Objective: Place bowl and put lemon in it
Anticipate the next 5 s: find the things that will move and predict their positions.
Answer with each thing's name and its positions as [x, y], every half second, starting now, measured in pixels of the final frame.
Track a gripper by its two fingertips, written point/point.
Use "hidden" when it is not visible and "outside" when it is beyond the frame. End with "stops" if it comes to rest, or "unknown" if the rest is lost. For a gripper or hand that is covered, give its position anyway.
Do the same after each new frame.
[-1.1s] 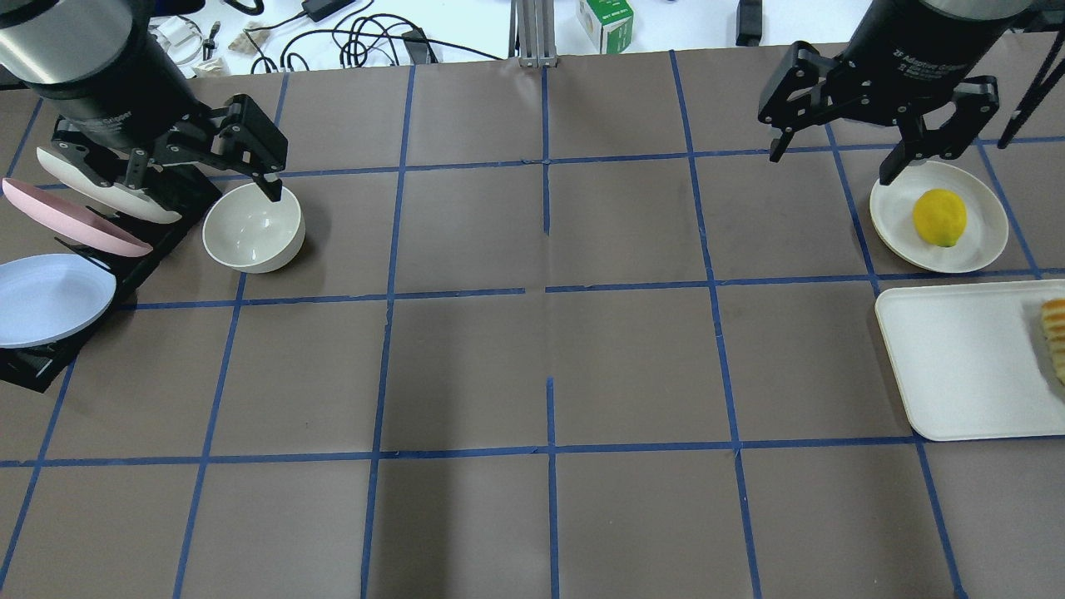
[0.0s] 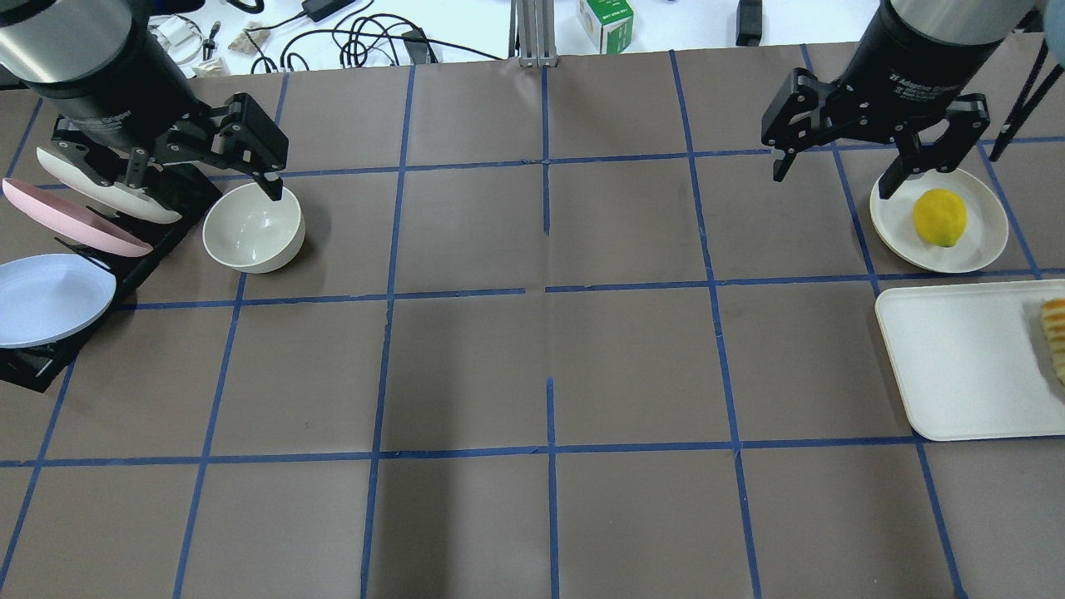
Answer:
white bowl: [253, 228] [253, 228] [253, 228] [253, 228] [253, 228] [253, 228] [253, 228] [257, 227] [265, 223] [344, 222] [444, 224]
yellow lemon: [938, 218] [938, 218] [938, 218] [938, 218] [938, 218] [938, 218] [938, 218] [953, 222] [982, 203] [934, 192] [863, 185]
robot's left gripper: [181, 201]/[276, 192] [180, 201]/[275, 192] [181, 203]/[275, 194] [157, 204]/[244, 197] [152, 198]/[221, 190] [189, 207]/[246, 202] [199, 223]/[252, 221] [211, 233]/[246, 231] [227, 230]/[227, 230] [264, 219]/[264, 219] [392, 224]/[392, 224]
robot's right gripper: [782, 175]/[878, 192] [867, 170]/[959, 183] [900, 153]/[978, 155] [915, 163]/[980, 153] [928, 175]/[988, 160] [923, 198]/[981, 185] [910, 215]/[966, 205] [924, 228]/[967, 221] [955, 210]/[998, 204] [911, 184]/[961, 182] [837, 178]/[886, 177]

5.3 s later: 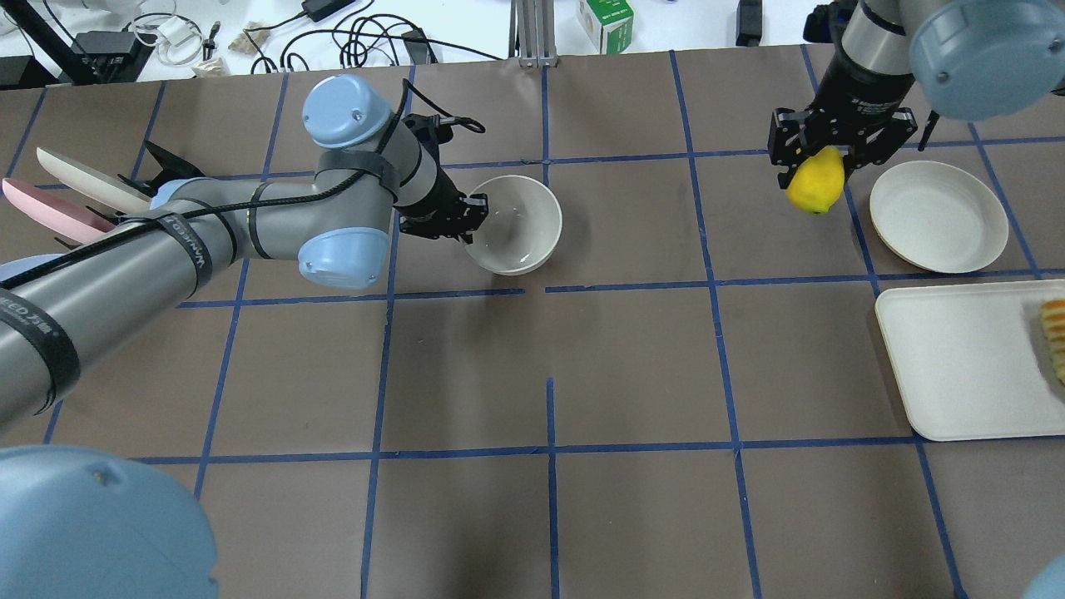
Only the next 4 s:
white bowl: [513, 225] [543, 250] stops
yellow lemon: [815, 180] [788, 181] [726, 186] [664, 196] [559, 223] [547, 244] [545, 257] stops
robot's left gripper: [466, 238]/[466, 238] [500, 267]/[500, 267] [435, 232]/[475, 225] [322, 216]/[390, 210] [232, 221]/[314, 217] stops
robot's right gripper: [787, 184]/[835, 185] [758, 187]/[806, 189] [700, 190]/[746, 193] [609, 201]/[653, 206] [537, 224]/[578, 230] [529, 243]/[567, 249] [529, 262]/[565, 267] [516, 249]/[572, 258] [561, 202]/[626, 213]

